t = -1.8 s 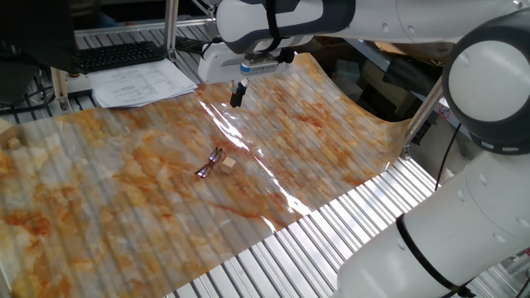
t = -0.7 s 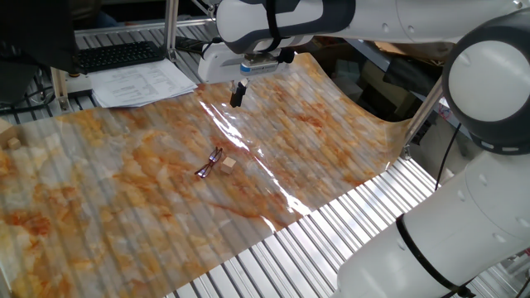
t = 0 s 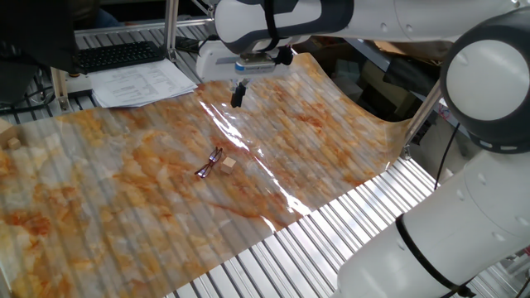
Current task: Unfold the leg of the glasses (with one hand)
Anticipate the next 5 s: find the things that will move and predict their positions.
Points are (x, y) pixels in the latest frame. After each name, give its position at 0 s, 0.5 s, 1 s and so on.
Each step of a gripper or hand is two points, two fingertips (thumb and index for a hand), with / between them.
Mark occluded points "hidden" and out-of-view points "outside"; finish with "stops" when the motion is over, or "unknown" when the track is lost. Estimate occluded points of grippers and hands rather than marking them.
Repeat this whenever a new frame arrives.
human hand: outside outside outside outside (148, 177)/(162, 181) (177, 174)/(190, 176) (185, 174)/(198, 175) (187, 174)/(199, 176) (188, 174)/(200, 176) (191, 172)/(203, 174) (190, 167)/(202, 169)
gripper: (236, 106)/(236, 106) (235, 108)/(235, 108) (225, 118)/(225, 118) (222, 123)/(222, 123) (221, 126)/(221, 126) (221, 126)/(221, 126) (219, 126)/(219, 126) (219, 126)/(219, 126) (218, 127)/(218, 127) (211, 131)/(211, 131) (203, 142)/(203, 142)

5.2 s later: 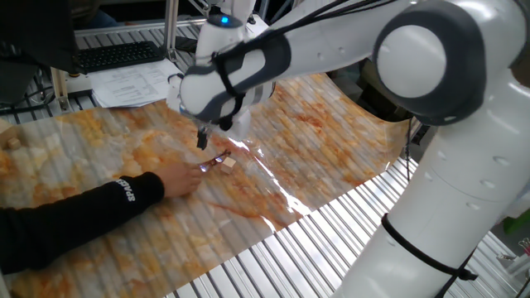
human hand: (189, 165)/(201, 166) (186, 160)/(200, 161) (165, 155)/(178, 157) (144, 151)/(156, 154) (71, 146)/(83, 155) outside outside outside outside outside outside
gripper: (202, 148)/(202, 148) (200, 155)/(200, 155) (202, 155)/(202, 154) (202, 154)/(202, 154) (204, 153)/(204, 153) (202, 153)/(202, 153) (199, 149)/(199, 149) (199, 149)/(199, 149) (199, 149)/(199, 149) (209, 147)/(188, 149) (211, 146)/(182, 150)

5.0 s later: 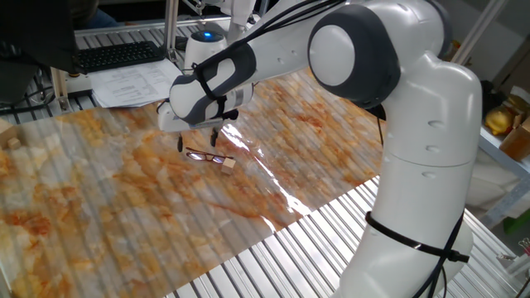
gripper: (211, 146)/(182, 150) (208, 146)/(181, 154) (207, 147)/(181, 155) (206, 148)/(180, 156) (206, 149)/(180, 157) (204, 149)/(178, 156) (204, 149)/(178, 156) (204, 149)/(178, 156) (204, 149)/(178, 156) (191, 152)/(191, 152) (193, 145)/(193, 145)

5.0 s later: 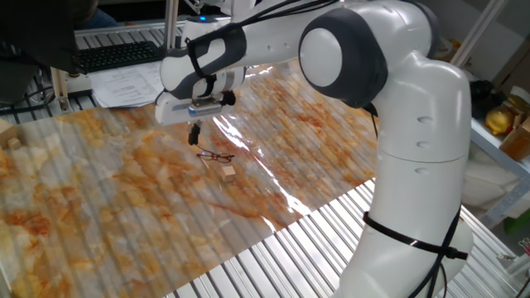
dark red-framed glasses: (214, 155) (214, 154) (206, 151) (200, 148) (193, 144) (185, 138) (178, 131) (173, 129) (171, 133) (171, 135) (172, 138)
gripper: (193, 146)/(193, 146) (193, 139)/(193, 139) (187, 132)/(187, 132) (183, 125)/(183, 125) (181, 120)/(181, 120) (178, 107)/(178, 107) (176, 98)/(176, 98) (172, 100)/(172, 100) (171, 102)/(171, 102) stops

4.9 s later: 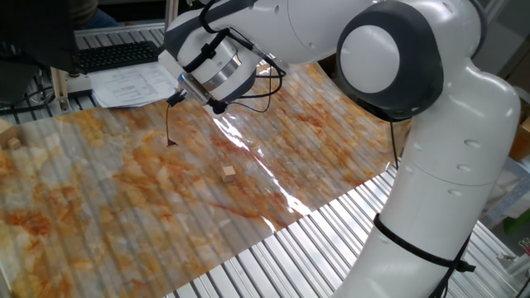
dark red-framed glasses: (171, 136) (180, 145) (185, 150) stops
human hand: outside outside outside outside outside (147, 161)/(163, 157) (158, 160)/(176, 155) (163, 158)/(179, 155) (170, 155)/(181, 154) stops
gripper: (170, 104)/(170, 104) (170, 104)/(170, 104) (170, 104)/(170, 104) (182, 115)/(157, 93) (183, 118)/(155, 101) (187, 122)/(156, 115) (189, 128)/(159, 124) (199, 133)/(170, 135) (202, 141)/(174, 144) stops

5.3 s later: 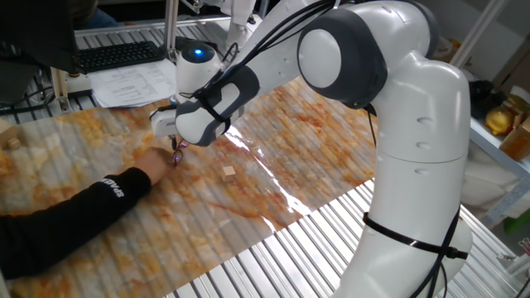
human hand: (170, 156)/(175, 154) (145, 159)/(150, 159) (115, 162)/(120, 164) (84, 165)/(90, 170) (58, 167)/(64, 175) (51, 166)/(57, 174) (46, 165)/(51, 172) stops
gripper: (204, 142)/(176, 148) (205, 143)/(176, 149) (204, 146)/(174, 149) (204, 146)/(174, 149) (204, 146)/(174, 149) (182, 152)/(182, 152) (181, 147)/(181, 147) (182, 139)/(182, 139) (186, 133)/(186, 133) (189, 130)/(189, 130) (190, 127)/(190, 127)

